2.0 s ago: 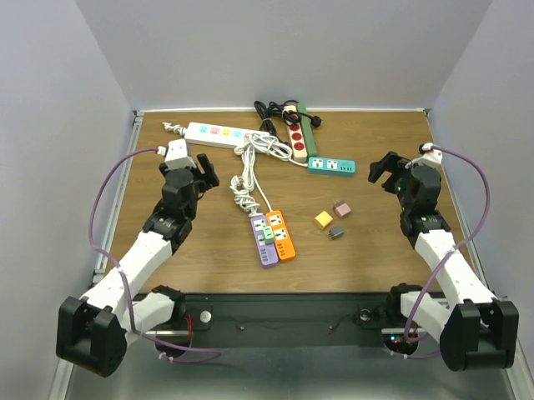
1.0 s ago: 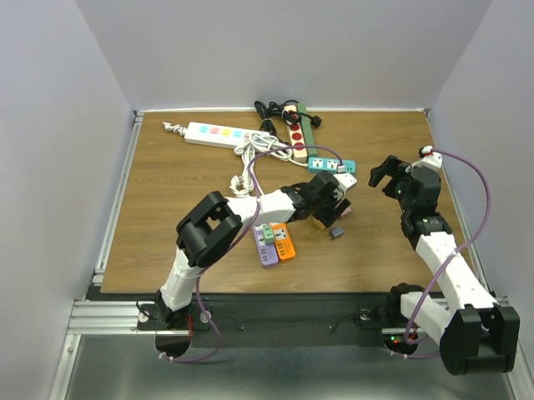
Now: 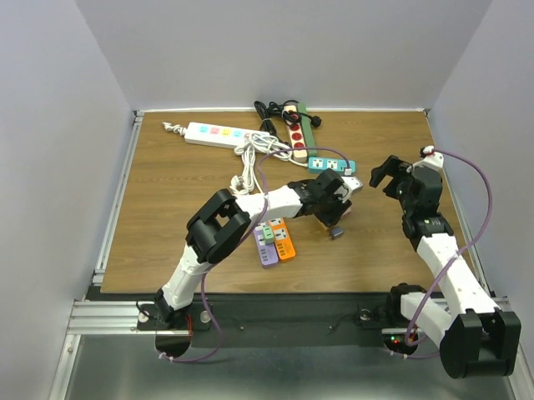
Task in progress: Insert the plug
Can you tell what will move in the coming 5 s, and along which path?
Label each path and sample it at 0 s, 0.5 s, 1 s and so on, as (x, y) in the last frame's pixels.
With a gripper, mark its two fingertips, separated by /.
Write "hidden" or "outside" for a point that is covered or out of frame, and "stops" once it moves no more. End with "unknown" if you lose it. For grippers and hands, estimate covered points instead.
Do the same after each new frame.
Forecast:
yellow plug adapter: (324, 220) (309, 175) (319, 169) (318, 163) hidden (323, 164) (327, 162) hidden hidden (287, 214) (284, 215)
left gripper: (318, 217)/(329, 227) (308, 165)/(314, 173) (320, 162)/(316, 173) (318, 158)/(314, 169) (321, 160)/(316, 171) (322, 159)/(317, 172) (315, 153)/(303, 173) (259, 159)/(272, 178) (241, 178)/(256, 203) (245, 185)/(257, 210) (245, 187)/(258, 213)
right gripper: (372, 186)/(387, 194) (370, 176)/(385, 185) (327, 184)/(342, 189) (317, 186)/(332, 190) (316, 188)/(328, 191) (321, 169)/(328, 163) (323, 168)/(333, 157) (295, 191)/(306, 187) (283, 205)/(294, 201) (281, 218)/(293, 211) (279, 219)/(291, 212)

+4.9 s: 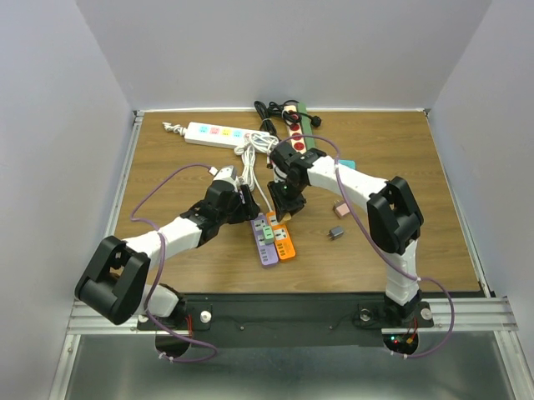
left gripper: (245, 187)/(258, 212) (245, 189)/(257, 215) (245, 192)/(257, 218) (245, 193)/(256, 219) (245, 193)/(256, 219) (245, 193)/(256, 219) (245, 193)/(256, 219) (245, 191)/(256, 218) (243, 182)/(254, 209) (284, 209)/(295, 226) (314, 223)/(331, 234)
right gripper: (279, 219)/(291, 212) (278, 219)/(290, 212) (277, 219)/(289, 212) (277, 219)/(289, 212) (277, 219)/(288, 212) (275, 220)/(287, 213) (275, 220)/(286, 213) (271, 219)/(290, 212) (268, 204)/(289, 199) (310, 189)/(329, 188) (338, 178)/(356, 180)

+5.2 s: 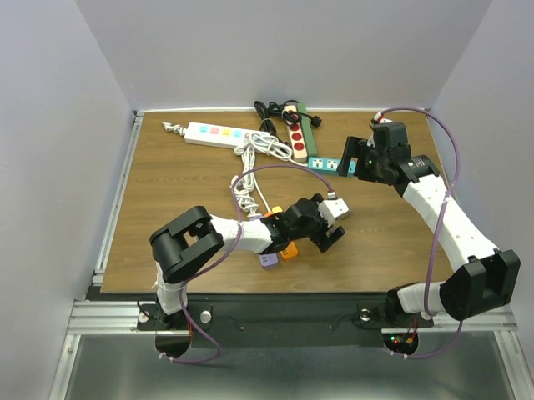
grey plug adapter: hidden hidden hidden hidden (307, 204) (302, 205) (301, 205) hidden (298, 201) (287, 188) (268, 200)
left gripper: (319, 223)/(340, 233) (327, 225)/(344, 236) (333, 227)/(341, 236) (320, 223)/(327, 233) (303, 199)/(310, 210) (298, 199)/(306, 211) (298, 199)/(306, 211) (296, 199)/(306, 212) (284, 197)/(299, 213) (251, 193)/(267, 207) (228, 186)/(244, 207)
right gripper: (341, 175)/(360, 178) (340, 175)/(360, 178) (340, 175)/(360, 178) (339, 180)/(360, 185) (320, 189)/(341, 194) (311, 194)/(327, 199) (300, 198)/(313, 203) (296, 201)/(307, 205) (294, 198)/(304, 200) (282, 186)/(293, 186) (263, 199)/(274, 197)

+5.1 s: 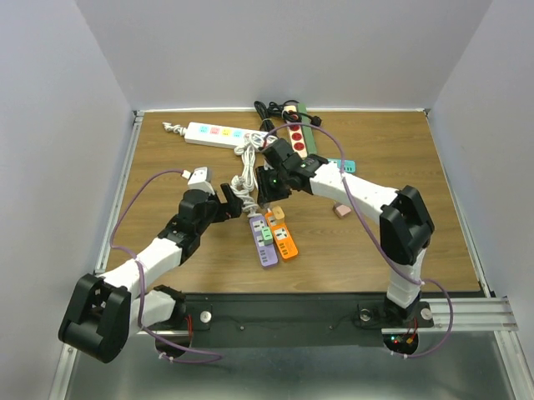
grey plug adapter: (264, 204) (259, 213) (261, 217) (262, 218) (263, 220) (263, 222) hidden hidden hidden hidden hidden
right gripper: (259, 203)/(270, 201) (255, 213)/(265, 210) (256, 217)/(267, 214) (257, 219)/(268, 216) (258, 221)/(269, 218) stops

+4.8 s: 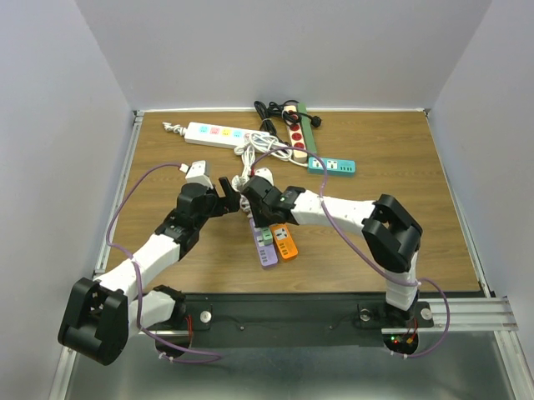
purple power strip: (264, 241) (264, 241) (264, 241) (254, 247) (248, 252) stops
green plug adapter: (267, 236) (267, 236) (267, 236) (257, 241) (251, 245) (249, 248) stops
left gripper: (223, 178)/(239, 201) (223, 177)/(239, 200) (222, 176)/(238, 199) (221, 177)/(237, 200) (219, 182)/(234, 207) (218, 194)/(231, 219) (223, 196)/(231, 217) stops
right gripper: (258, 225)/(269, 222) (258, 226)/(269, 223) (258, 226)/(269, 223) (248, 232)/(259, 228) (241, 236)/(252, 232) (239, 239)/(250, 236) (239, 239)/(250, 236) stops

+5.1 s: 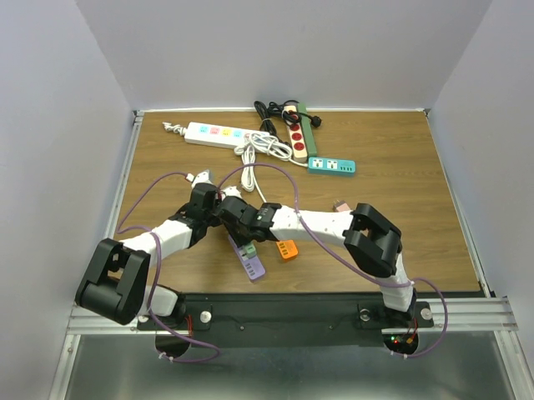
grey plug adapter: hidden hidden hidden (240, 220) (238, 202) (238, 202) hidden hidden hidden hidden hidden
purple power strip: (246, 255) (246, 255) (247, 249) (246, 238) (237, 223) stops
green plug adapter: (249, 249) (249, 249) (250, 243) (249, 232) (240, 215) (240, 215) (240, 215) hidden hidden hidden hidden
left gripper: (224, 200)/(231, 216) (225, 198)/(232, 214) (227, 193)/(233, 209) (229, 182)/(235, 200) (237, 159)/(242, 180) (267, 147)/(273, 174) (308, 189)/(326, 203) (311, 188)/(328, 199) (315, 200)/(332, 212) (318, 215)/(335, 227) (315, 220)/(331, 233)
right gripper: (238, 243)/(249, 240) (238, 243)/(250, 240) (244, 242)/(258, 237) (262, 232)/(280, 225) (316, 202)/(333, 201) (355, 188)/(372, 193) (359, 182)/(377, 188) (359, 183)/(377, 189) (358, 187)/(376, 193) (357, 194)/(375, 200) (357, 194)/(375, 200)

